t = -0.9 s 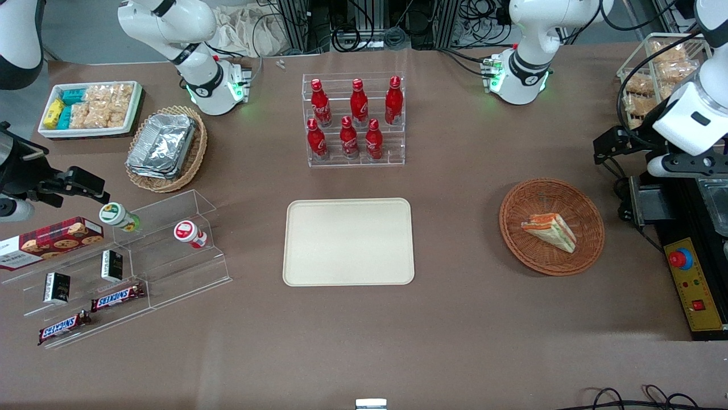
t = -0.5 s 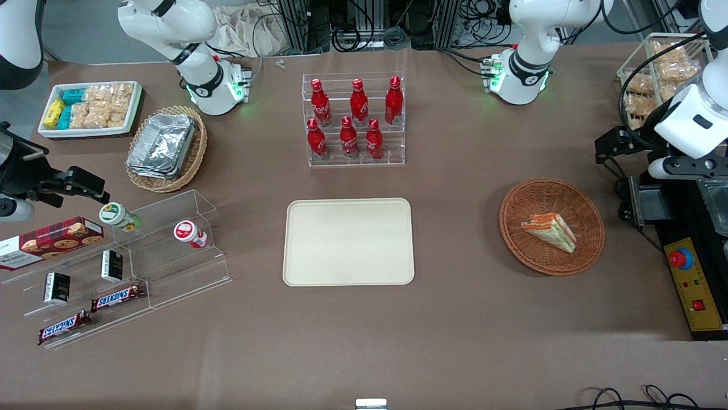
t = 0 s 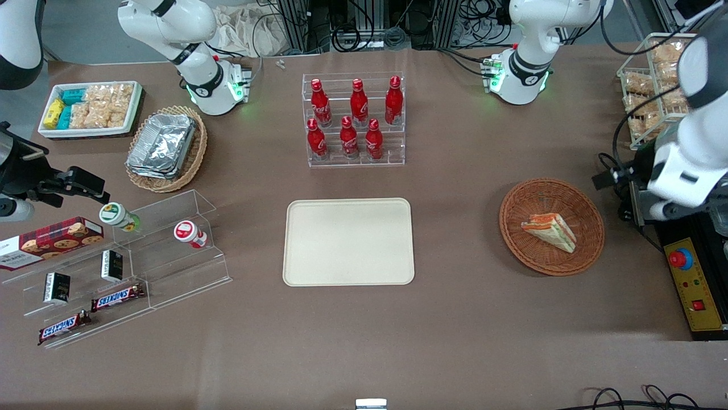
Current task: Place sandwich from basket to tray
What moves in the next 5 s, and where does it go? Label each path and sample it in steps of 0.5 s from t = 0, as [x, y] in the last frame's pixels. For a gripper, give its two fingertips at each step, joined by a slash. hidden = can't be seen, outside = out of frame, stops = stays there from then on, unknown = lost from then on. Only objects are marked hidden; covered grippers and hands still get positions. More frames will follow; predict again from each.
triangular sandwich: [551, 231] [551, 231] [551, 231] [552, 229] [561, 209] [505, 203] [425, 225] [396, 237] stops
gripper: [597, 187]/[638, 173] [565, 230]/[591, 208] [549, 232]/[567, 208] [548, 231]/[558, 215] [566, 205]/[571, 200] [500, 189]/[506, 188] [419, 201]/[425, 202] [391, 223]/[395, 224] [385, 229]/[401, 230] [409, 225]/[446, 222] [494, 195]/[538, 192]

